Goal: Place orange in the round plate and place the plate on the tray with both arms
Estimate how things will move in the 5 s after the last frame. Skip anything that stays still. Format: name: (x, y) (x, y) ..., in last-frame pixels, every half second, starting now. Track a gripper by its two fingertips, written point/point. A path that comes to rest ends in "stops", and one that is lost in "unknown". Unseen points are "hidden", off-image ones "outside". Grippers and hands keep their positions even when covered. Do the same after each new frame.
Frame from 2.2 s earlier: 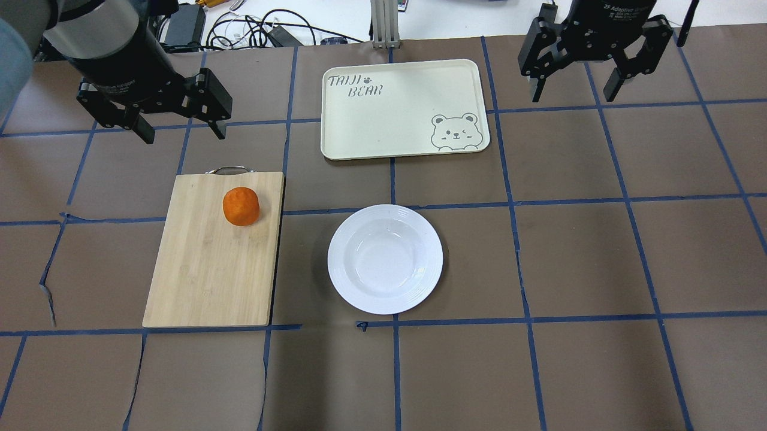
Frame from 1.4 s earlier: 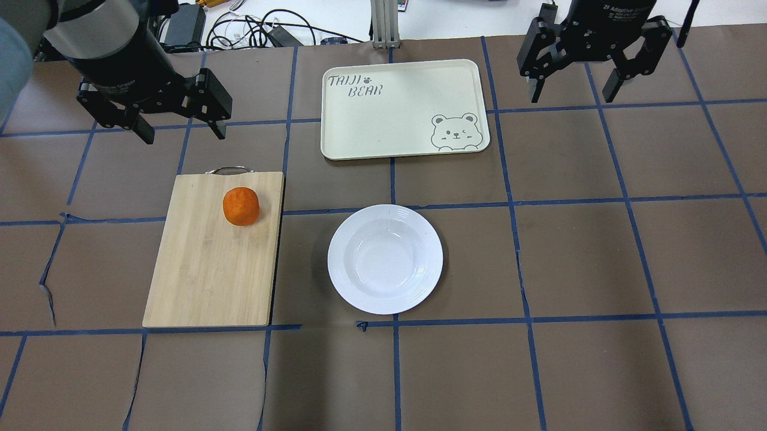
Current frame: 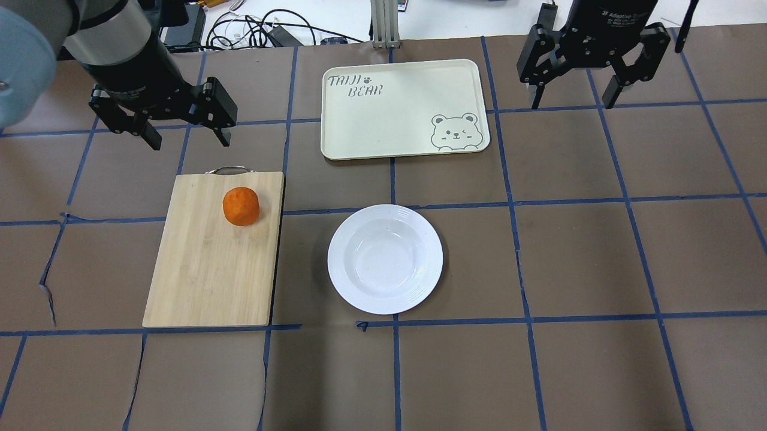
orange: (241, 206) (241, 206) (241, 206) (241, 205) (241, 204) (249, 201) (339, 233) (368, 246) (393, 258) (389, 267) (380, 267)
robot's left gripper: (160, 145)/(223, 141) (201, 185)/(253, 181) (222, 208)/(267, 204) (225, 203)/(268, 200) (229, 203)/(263, 201) (253, 200)/(287, 199) (338, 234)/(373, 237) (363, 256)/(401, 256) (344, 222)/(390, 217) (290, 170)/(344, 159) (252, 165)/(314, 157)
robot's right gripper: (535, 105)/(603, 105) (536, 105)/(603, 105) (536, 106)/(604, 105) (536, 106)/(604, 106) (534, 104)/(601, 105) (534, 105)/(602, 105) (536, 105)/(603, 105) (536, 105)/(603, 105) (534, 109)/(600, 109) (505, 122)/(561, 126) (454, 161)/(497, 167)

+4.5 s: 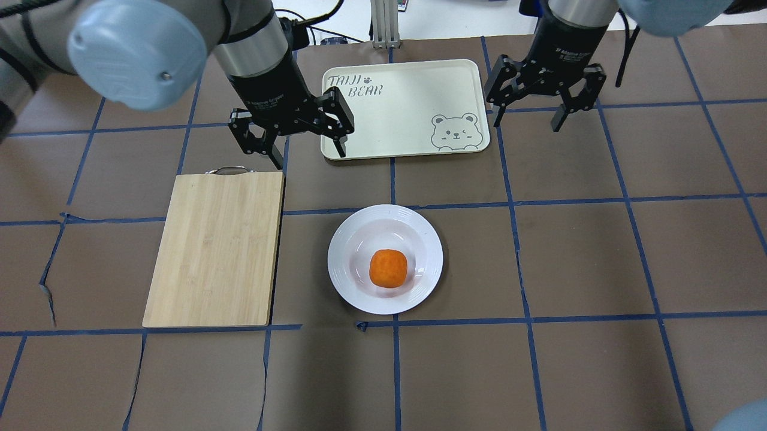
orange: (388, 268) (380, 266) (377, 266) (376, 266) (376, 266) (375, 264) (375, 224) (375, 174) (375, 123) (379, 95) (383, 83)
white round plate: (385, 259) (385, 259) (385, 259) (385, 259) (385, 259) (385, 258) (383, 225) (381, 183) (379, 140) (383, 113) (387, 99)
robot's left gripper: (286, 167)/(342, 155) (248, 166)/(311, 160) (210, 160)/(272, 154) (183, 149)/(246, 142) (176, 150)/(240, 142) stops
robot's right gripper: (499, 124)/(554, 128) (451, 165)/(493, 170) (426, 202)/(460, 208) (404, 216)/(434, 222) (402, 223)/(427, 228) (405, 236)/(420, 239) (410, 225)/(413, 226) (408, 177)/(411, 178) (408, 117)/(410, 117) (408, 87)/(410, 87) (414, 89)/(416, 89)

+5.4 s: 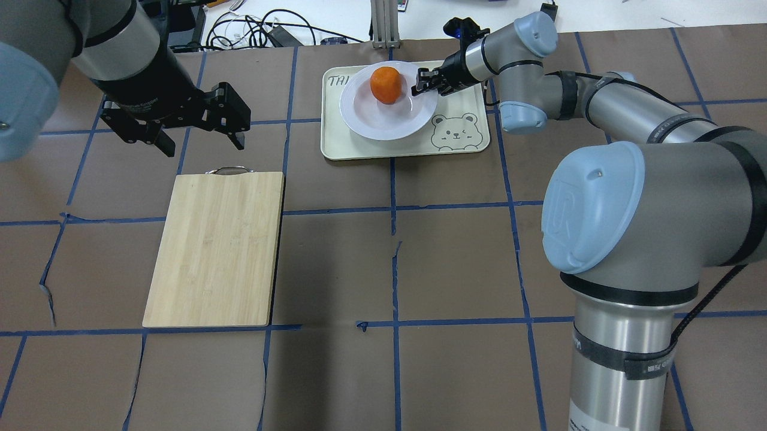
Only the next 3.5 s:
robot's right gripper: (414, 91)/(416, 91) (412, 90)/(421, 92) (427, 64)/(461, 73) (483, 70)/(529, 76) (520, 89)/(579, 93) (529, 91)/(594, 94) (534, 91)/(601, 94) (535, 90)/(602, 94)

